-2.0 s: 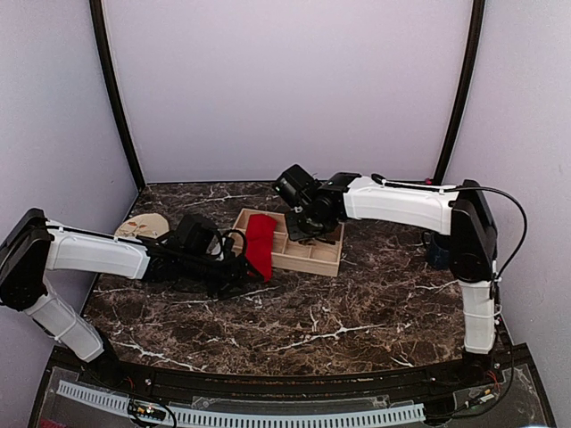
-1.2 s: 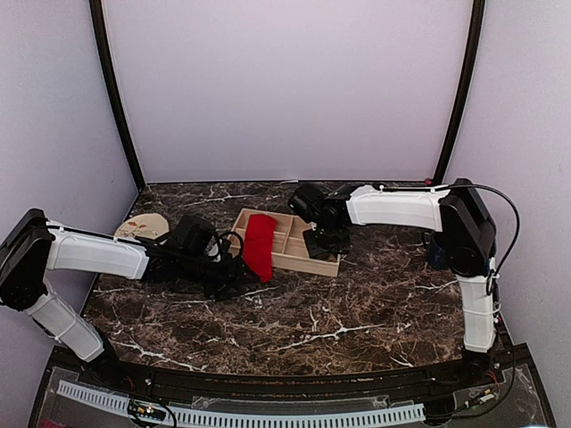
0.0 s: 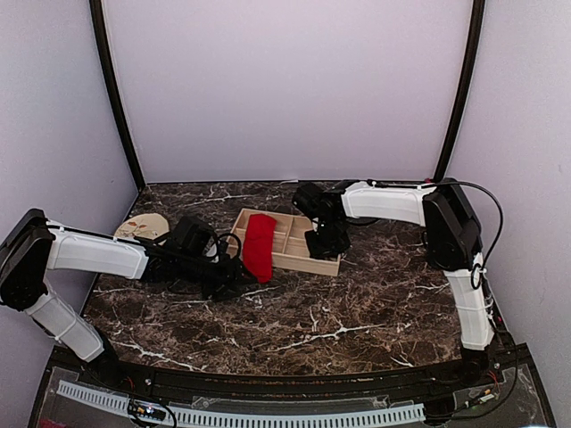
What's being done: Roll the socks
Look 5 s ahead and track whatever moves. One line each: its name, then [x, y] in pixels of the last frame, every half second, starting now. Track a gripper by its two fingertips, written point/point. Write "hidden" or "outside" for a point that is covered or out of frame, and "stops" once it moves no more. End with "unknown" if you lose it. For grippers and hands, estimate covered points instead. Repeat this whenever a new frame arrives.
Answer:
robot's left gripper: [241, 293]/[256, 280] [240, 293]/[256, 280] [236, 286]/[252, 272] [229, 281]/[246, 271] [245, 270]/[261, 266] [253, 270]/[261, 268] [257, 273]/[259, 272] [258, 272]/[260, 272] stops
robot's right gripper: [320, 257]/[331, 254] [318, 253]/[332, 250] [317, 237]/[333, 235] [307, 223]/[324, 219] [308, 224]/[325, 220] [329, 225]/[343, 222] [322, 234]/[337, 230] [318, 238]/[333, 233] [319, 239]/[328, 235] [318, 242]/[327, 239] [319, 253]/[328, 250]

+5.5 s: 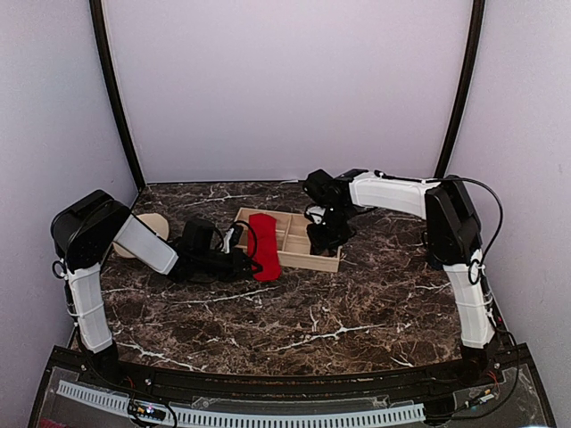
red sock: [263, 247] [264, 244] [260, 246] [254, 248] [256, 290] [247, 332] [245, 337] [245, 337] [244, 339] [257, 332] [279, 326]
robot's left gripper: [260, 269]/[261, 268] [260, 263]/[261, 263] [259, 257]/[260, 256] [250, 255]/[250, 254] [254, 313]/[255, 312] [238, 354]/[239, 353] [235, 362]/[235, 362] [237, 362]/[237, 362] [236, 363]/[236, 362] [236, 361]/[237, 361] [263, 346]/[264, 346]
robot's right gripper: [314, 254]/[328, 249] [315, 246]/[330, 242] [316, 230]/[335, 226] [314, 222]/[334, 220] [295, 257]/[315, 254] [278, 286]/[297, 282] [261, 302]/[278, 296] [253, 303]/[268, 298] [260, 302]/[261, 302] [273, 302]/[274, 302] [313, 298]/[313, 298]

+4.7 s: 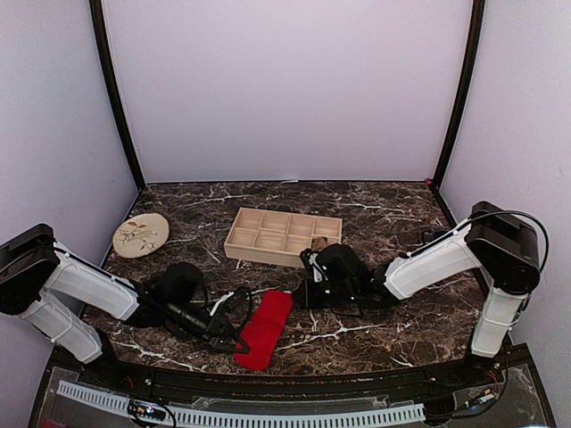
red sock: [264, 329] [293, 323] [307, 316] [309, 317] [310, 320] [306, 322] [302, 328] stops
robot's left gripper: [247, 351]/[248, 351] [273, 345]/[275, 345] [278, 329]/[281, 327] [271, 326]/[275, 324] [286, 293]/[293, 288] [307, 289]/[314, 283] [314, 284]/[321, 280] [314, 288]/[319, 286] [319, 287]/[322, 284] [318, 291]/[320, 289] [317, 286]/[318, 284]
robot's right gripper: [293, 297]/[293, 297] [329, 298]/[330, 298] [345, 288]/[345, 288] [348, 288]/[348, 288] [348, 293]/[348, 293] [343, 295]/[343, 295] [337, 299]/[337, 299] stops

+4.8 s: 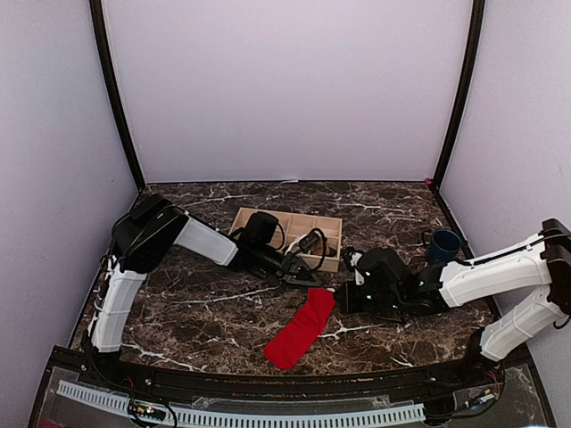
red sock: [301, 328] [302, 329] [304, 330] [304, 329] [303, 325] [303, 319] [297, 329] [293, 329] [291, 330] [287, 329] [279, 326]
robot's left gripper: [318, 287]/[319, 284] [317, 286]/[317, 285] [314, 291]/[315, 290] [314, 290]/[314, 290] [308, 282]/[308, 283] [309, 279]/[309, 281] [304, 298]/[304, 300] [301, 299]/[301, 301] [297, 303]/[298, 304] [294, 304]/[294, 306] [288, 298]/[289, 300]
robot's right gripper: [335, 295]/[335, 295] [336, 295]/[336, 295] [335, 293]/[336, 293] [334, 292]/[334, 292] [332, 289]/[341, 289] [339, 274]/[347, 276] [329, 271]/[337, 274] [321, 288]/[328, 290] [310, 291]/[319, 293] [305, 296]/[314, 297] [298, 299]/[306, 299]

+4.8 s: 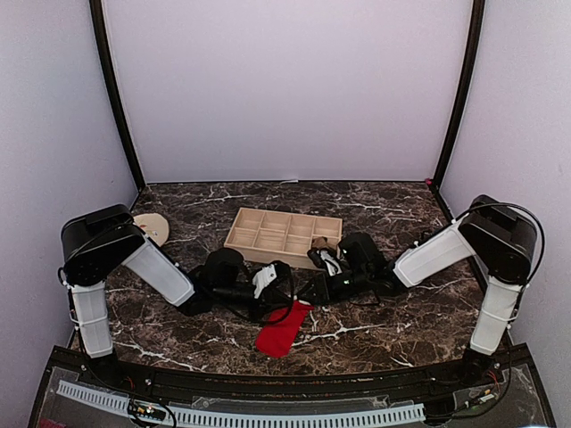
red sock: [282, 327] [273, 323] [260, 316] [260, 311] [269, 305] [273, 301] [274, 301] [274, 302] [277, 305] [289, 315] [290, 315]
robot's left gripper: [290, 300]/[290, 302] [287, 296]/[287, 297] [283, 294]/[284, 295] [273, 281]/[277, 287] [265, 263]/[272, 268] [256, 279]/[262, 282] [250, 283]/[257, 284] [266, 275]/[272, 271] [262, 296]/[267, 293] [270, 320]/[275, 319] [254, 305]/[260, 301]
robot's right gripper: [298, 298]/[307, 298] [295, 302]/[302, 301] [290, 305]/[291, 304] [290, 303]/[290, 303] [298, 298]/[299, 298] [302, 287]/[303, 287] [303, 289]/[304, 288] [304, 293]/[304, 292] [306, 291]/[307, 291] [305, 290]/[305, 290] [311, 293]/[311, 293]

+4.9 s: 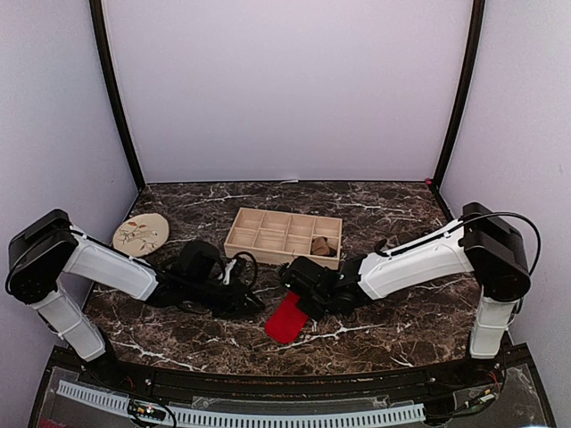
red sock: [290, 315] [288, 315] [284, 315] [280, 315] [276, 315] [272, 310] [268, 305] [267, 303] [268, 301] [270, 297] [271, 296]
robot's left gripper: [258, 309]/[263, 307] [269, 292]/[274, 283] [272, 288]/[277, 275] [274, 291]/[279, 277] [276, 291]/[281, 276] [279, 288]/[283, 275] [282, 282]/[284, 278] [284, 281]/[284, 280] [284, 279]/[284, 278] stops
robot's right gripper: [311, 293]/[311, 293] [308, 292]/[308, 292] [304, 291]/[305, 291] [299, 291]/[299, 291] [292, 290]/[292, 290] [291, 292]/[291, 292] [291, 293]/[291, 293] [291, 294]/[292, 292] [291, 297]/[295, 291] [292, 287]/[303, 278] [299, 285]/[314, 278]

